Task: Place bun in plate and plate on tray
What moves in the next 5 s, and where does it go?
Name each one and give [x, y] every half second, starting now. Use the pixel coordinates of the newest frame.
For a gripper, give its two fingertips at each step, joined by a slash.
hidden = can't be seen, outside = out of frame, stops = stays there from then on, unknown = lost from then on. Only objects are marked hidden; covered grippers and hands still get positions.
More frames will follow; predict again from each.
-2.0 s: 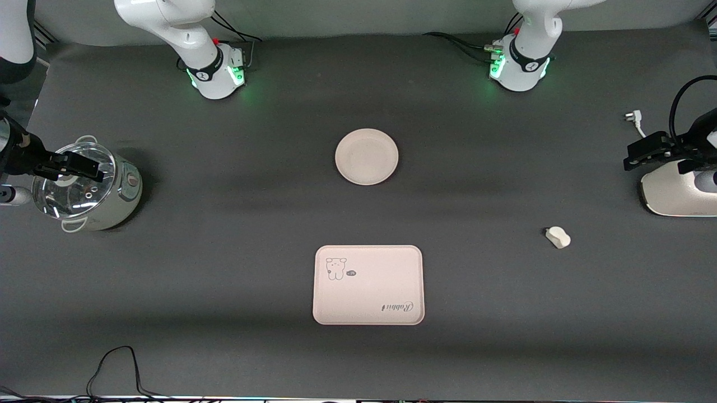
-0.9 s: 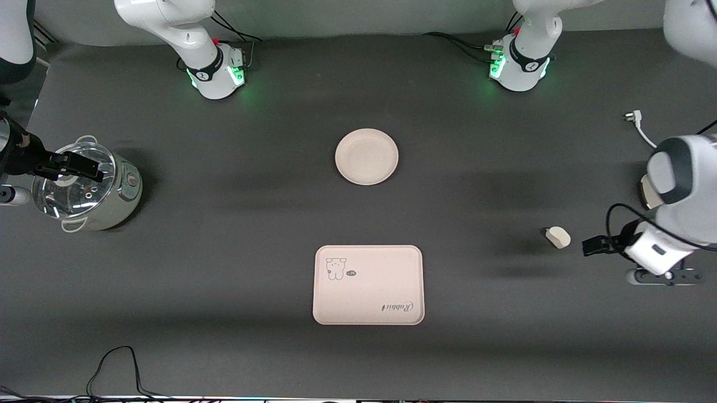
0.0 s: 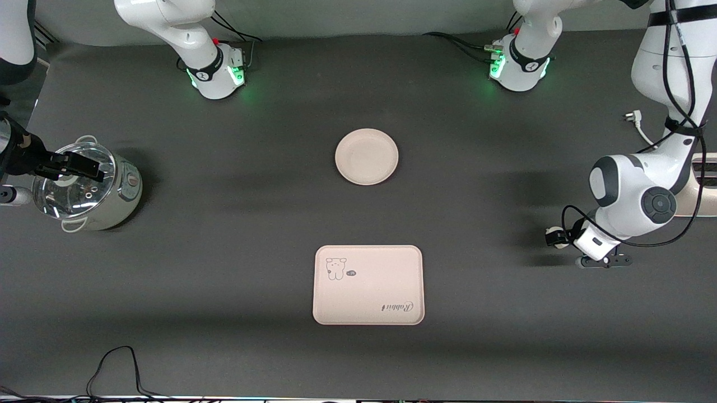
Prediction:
small white bun: [558, 236] [558, 236] [525, 218] hidden hidden hidden hidden hidden [382, 163] stops
robot's left gripper: [549, 243]/[578, 241] [557, 244]/[563, 243] [526, 225]/[530, 225] [428, 184]/[434, 183] [392, 168]/[397, 167] [379, 168]/[387, 166] [365, 166]/[391, 159] [394, 196]/[426, 190] [497, 218]/[537, 219] [563, 205]/[607, 203] [609, 191]/[655, 188]
robot's right gripper: [60, 176]/[100, 178] [60, 176]/[101, 178] [60, 176]/[101, 178] [60, 176]/[101, 178] [61, 176]/[101, 178] [61, 176]/[101, 178] [61, 176]/[101, 178] [64, 175]/[104, 177] [125, 172]/[166, 169] [252, 129]/[292, 130] [304, 97]/[343, 96]

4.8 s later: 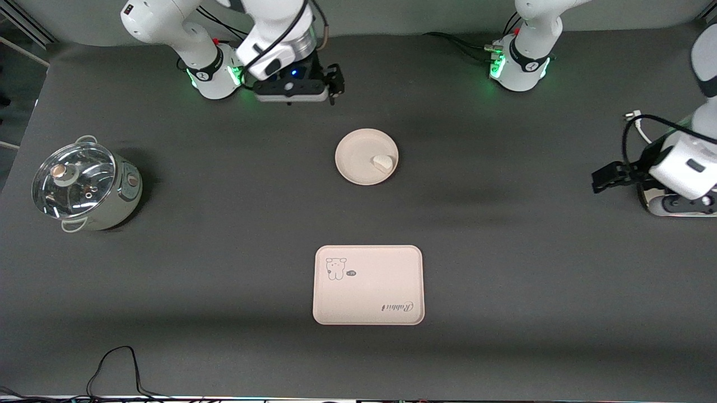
small white bun: [382, 163] [382, 163] [382, 163] [382, 163] [382, 163] [382, 163] [382, 163] [382, 163] [386, 155] [390, 146] [398, 177]
round cream plate: [366, 157] [366, 157] [366, 157] [366, 157] [366, 157] [366, 157] [366, 157] [366, 157] [369, 148] [372, 139] [378, 168]
robot's left gripper: [597, 189]/[642, 186] [624, 183]/[671, 178] [623, 172]/[671, 173] [611, 166]/[660, 171] [616, 165]/[665, 169] [616, 170]/[665, 175] [618, 171]/[667, 176] [617, 172]/[666, 177] [616, 174]/[665, 177] [617, 175]/[665, 176] [612, 179]/[659, 181]
robot's right gripper: [292, 102]/[331, 102] [307, 112]/[344, 111] [312, 136]/[342, 132] [317, 159]/[344, 156] [322, 159]/[348, 157] [324, 158]/[347, 156] [332, 159]/[341, 158] [336, 159]/[338, 159] [338, 157]/[339, 156] [338, 143]/[339, 143] [336, 168]/[337, 167]

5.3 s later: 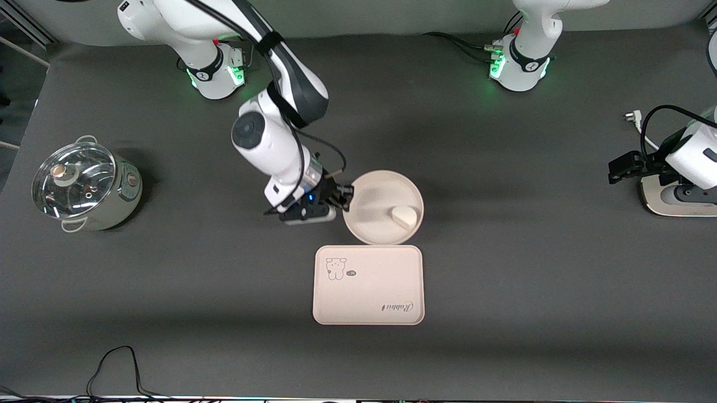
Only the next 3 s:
small white bun: [404, 217] [400, 275] [398, 281] [396, 288] stops
round cream plate: [383, 207] [379, 265] [378, 271] [377, 278] stops
robot's right gripper: [344, 208]/[346, 208] [337, 266]/[339, 266] [342, 282]/[343, 282] [341, 282]/[343, 282] [334, 282]/[351, 283] [303, 262]/[335, 262] [156, 191]/[196, 188]

